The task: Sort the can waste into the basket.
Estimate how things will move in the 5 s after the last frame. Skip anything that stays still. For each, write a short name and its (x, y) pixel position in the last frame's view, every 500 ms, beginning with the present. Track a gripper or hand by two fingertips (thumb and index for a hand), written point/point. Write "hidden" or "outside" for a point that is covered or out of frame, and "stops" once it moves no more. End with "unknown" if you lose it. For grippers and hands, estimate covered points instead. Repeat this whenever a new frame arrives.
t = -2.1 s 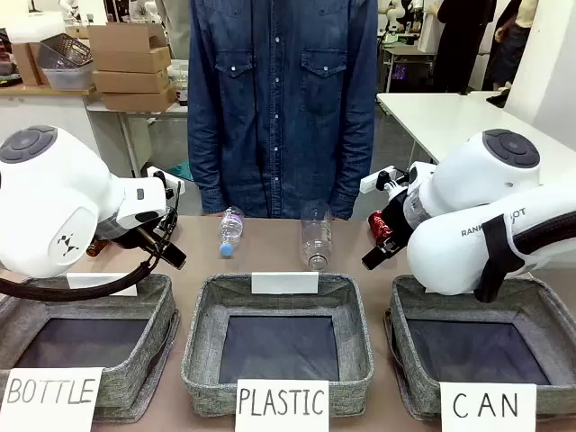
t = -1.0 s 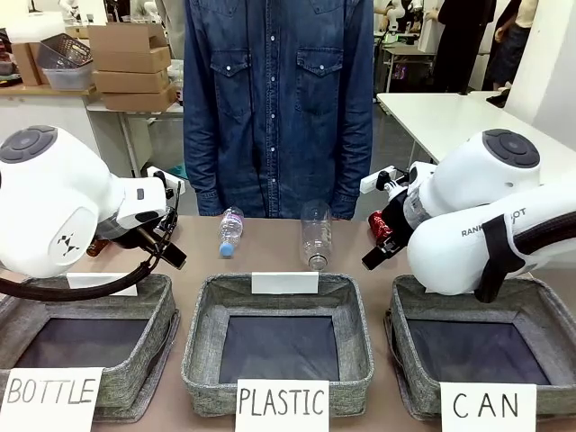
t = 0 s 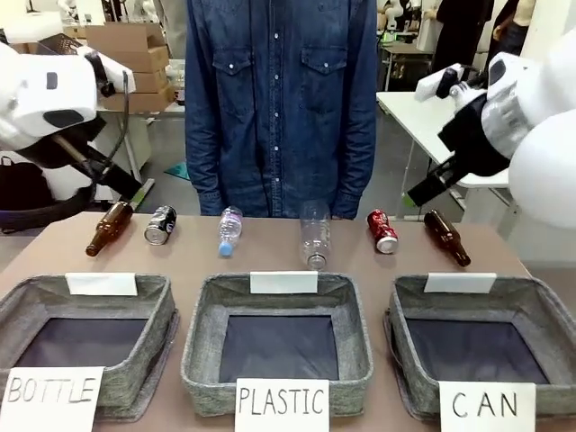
large clear plastic bottle: (316, 235) (316, 235) (316, 235) (316, 235) (316, 235) (309, 210) (291, 147) (273, 85) (261, 91) (255, 202) (262, 329)
hand on the right: outside outside outside outside (325, 176)/(326, 190) (295, 184)/(308, 198) (295, 129)/(281, 149) (294, 74)/(253, 101) (286, 79)/(242, 115) (258, 181)/(247, 222) (233, 276)/(255, 300)
robot's left gripper: (140, 198)/(101, 171) (147, 211)/(115, 193) (56, 172)/(66, 198) (75, 135)/(83, 178) (39, 127)/(58, 175) (45, 129)/(62, 175) stops
robot's right gripper: (440, 179)/(407, 202) (423, 200)/(396, 211) (492, 178)/(501, 142) (505, 178)/(513, 133) (501, 188)/(497, 148) (487, 190)/(445, 174) (488, 195)/(446, 181) (472, 202)/(431, 192) (420, 213)/(385, 213) (403, 235)/(370, 236) (399, 242)/(379, 242)

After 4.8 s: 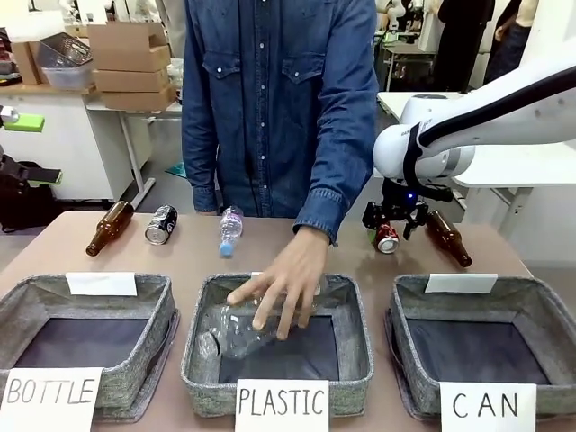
large clear plastic bottle: (256, 326) (270, 334) (284, 342) stops
crushed red can: (383, 231) (384, 232) (385, 233) (419, 238) (480, 272) (513, 286) (474, 332) (461, 330) stops
brown glass bottle: (111, 228) (111, 228) (111, 228) (111, 228) (111, 228) (111, 228) (111, 228) (111, 228) (111, 228) (114, 221) (223, 134)
hand on the left: outside outside outside outside outside outside (219, 214)/(212, 222) (173, 168)/(164, 185) (129, 220)/(99, 224) (132, 221)/(104, 222) (229, 117)/(241, 150)
hand on the right: (229, 300)/(257, 327) (238, 242)/(252, 259) (248, 184)/(246, 191) (295, 200)/(301, 207) (308, 212)/(314, 219) (316, 219)/(323, 227) (326, 219)/(332, 228) (331, 222)/(336, 231) stops
robot's right gripper: (400, 241)/(375, 241) (392, 244)/(385, 245) (396, 243)/(382, 243) (433, 218)/(417, 215) (541, 275)/(525, 273) (540, 301)/(519, 302) (543, 297)/(515, 299) (547, 289)/(513, 289) (530, 237)/(527, 203) (519, 207)/(533, 153) (522, 214)/(532, 163)

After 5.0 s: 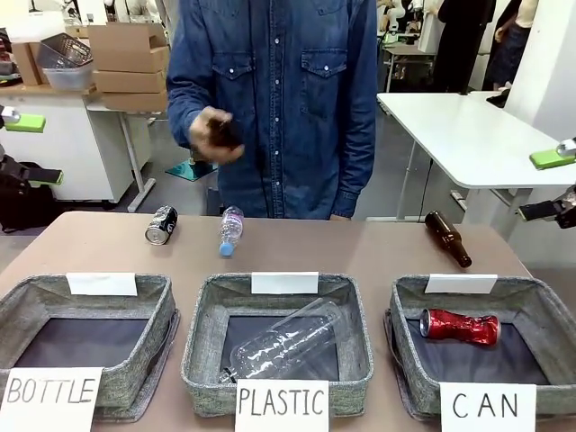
brown glass bottle: (223, 134) (267, 56) (232, 84) (179, 172) (125, 260) (79, 332) (74, 332) (59, 338) stops
small water bottle with blue cap: (230, 231) (230, 231) (230, 231) (230, 231) (230, 231) (230, 231) (230, 231) (230, 231) (230, 231) (230, 231) (233, 219)
hand on the left: (229, 117)/(241, 150) (252, 56)/(266, 63) (220, 77)/(226, 91) (179, 159)/(168, 178) (137, 241)/(110, 265) (110, 266)/(73, 287) (234, 205)/(225, 213) (214, 219)/(208, 228) (213, 219)/(207, 228) (216, 217)/(209, 226) (226, 202)/(217, 213)
hand on the right: (331, 222)/(337, 231) (332, 223)/(337, 232) (332, 223)/(337, 232) (332, 221)/(338, 229) (332, 219)/(339, 225) (330, 218)/(337, 224) (325, 220)/(331, 228) (314, 217)/(320, 225) (313, 217)/(319, 225) (315, 218)/(321, 226) (320, 219)/(326, 227)
robot's left gripper: (44, 128)/(61, 174) (44, 128)/(61, 174) (57, 138)/(67, 182) outside outside outside outside (50, 176)/(17, 202) (87, 190)/(47, 197) (126, 197)/(91, 200) (161, 215)/(132, 216)

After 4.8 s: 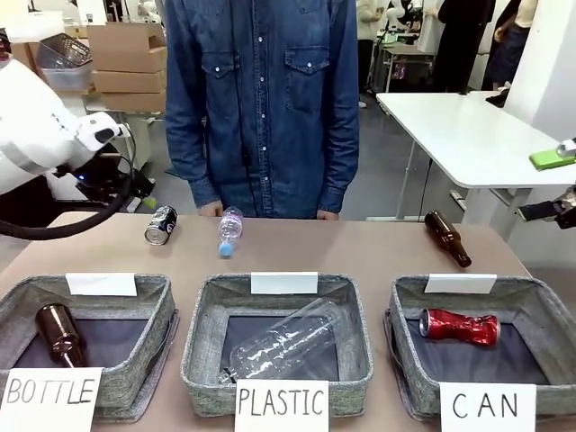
small water bottle with blue cap: (230, 231) (237, 201) (243, 171) (249, 141) (242, 176) (234, 211) (227, 274) (225, 339) (228, 345) stops
hand on the left: (220, 214)/(213, 223) (233, 184)/(221, 197) (246, 155)/(229, 172) (259, 125)/(238, 146) (251, 154)/(227, 182) (243, 183)/(215, 218) (243, 247)/(217, 280) (251, 293)/(231, 316) (252, 238)/(238, 253) (239, 213)/(232, 219) (217, 219)/(211, 228)
hand on the right: (319, 219)/(325, 227) (322, 220)/(329, 228) (326, 222)/(332, 230) (329, 223)/(336, 231) (331, 223)/(337, 231) (333, 223)/(339, 231) (335, 222)/(342, 230) (337, 220)/(344, 228) (333, 222)/(339, 230) (321, 221)/(327, 229) (316, 216)/(322, 225)
robot's left gripper: (153, 206)/(122, 208) (166, 229)/(139, 227) (126, 200)/(104, 206) (17, 175)/(14, 198) (7, 166)/(7, 192) (20, 165)/(19, 190) (43, 167)/(34, 190) (24, 164)/(21, 189) (42, 167)/(37, 190) (142, 201)/(117, 211) (164, 218)/(136, 222)

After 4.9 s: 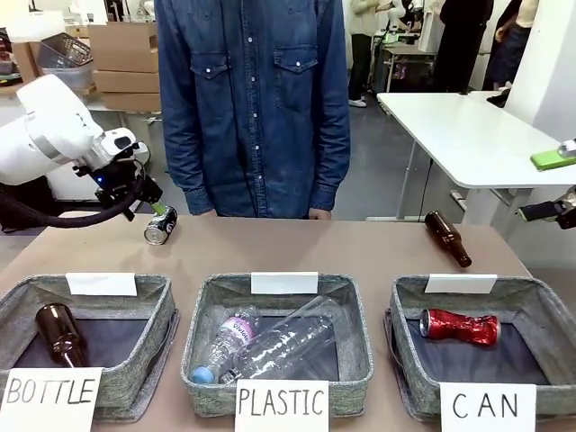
black soda can: (161, 225) (159, 225) (157, 225) (155, 224) (142, 216) (78, 200) (35, 210) hidden hidden hidden hidden
brown glass bottle: (447, 238) (447, 238) (447, 238) (447, 238) (420, 220) (294, 115) (271, 59) (275, 64) (275, 67) (203, 75) (160, 169)
hand on the left: (216, 219)/(210, 228) (221, 219)/(215, 228) (226, 219)/(220, 228) (231, 220)/(224, 229) (231, 220)/(225, 229) (231, 219)/(225, 228) (242, 177)/(241, 187) (254, 116)/(265, 128) (260, 59)/(284, 75) (215, 64)/(205, 89) (185, 134)/(165, 156)
hand on the right: (311, 218)/(317, 226) (337, 211)/(344, 220) (364, 204)/(371, 215) (410, 212)/(430, 219) (407, 217)/(427, 224) (302, 105)/(280, 135) (287, 59)/(252, 73) (294, 67)/(257, 91) (301, 80)/(261, 119) (336, 196)/(334, 208) (336, 219)/(342, 226)
robot's left gripper: (162, 214)/(135, 219) (169, 229)/(148, 231) (162, 233)/(148, 233) (160, 232)/(150, 232) (153, 221)/(141, 221) (80, 208)/(70, 208) (22, 234)/(17, 232) (21, 218)/(17, 219) outside outside outside

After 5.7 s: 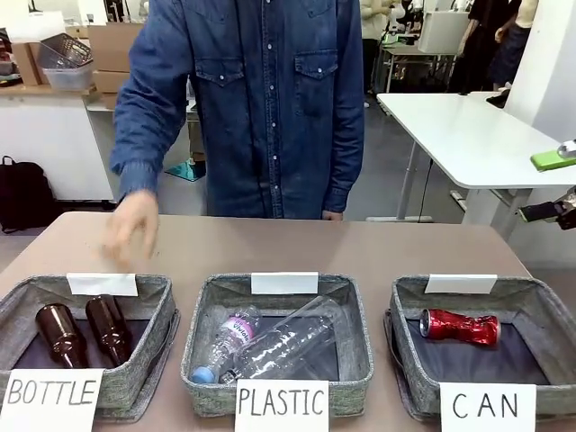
black soda can: hidden hidden (203, 214) (364, 269) (440, 286) (474, 286) (507, 352) (515, 369) stops
hand on the left: (148, 255)/(124, 268) (219, 215)/(212, 224) outside outside outside outside outside outside outside outside outside
hand on the right: (324, 219)/(330, 227) (315, 220)/(321, 229) (311, 218)/(318, 226) (314, 216)/(321, 224) outside outside outside outside outside outside outside
robot's left gripper: outside outside (183, 226)/(183, 223) (366, 292)/(361, 277) (448, 311)/(438, 296) (469, 304)/(455, 287) (476, 310)/(454, 281) (467, 304)/(440, 269) (338, 213)/(316, 203) (180, 156)/(156, 170) (92, 121)/(88, 167)
robot's right gripper: (524, 215)/(534, 164) (524, 215)/(534, 164) (523, 215)/(533, 164) outside outside outside outside outside outside (495, 177)/(494, 129) (445, 167)/(443, 112)

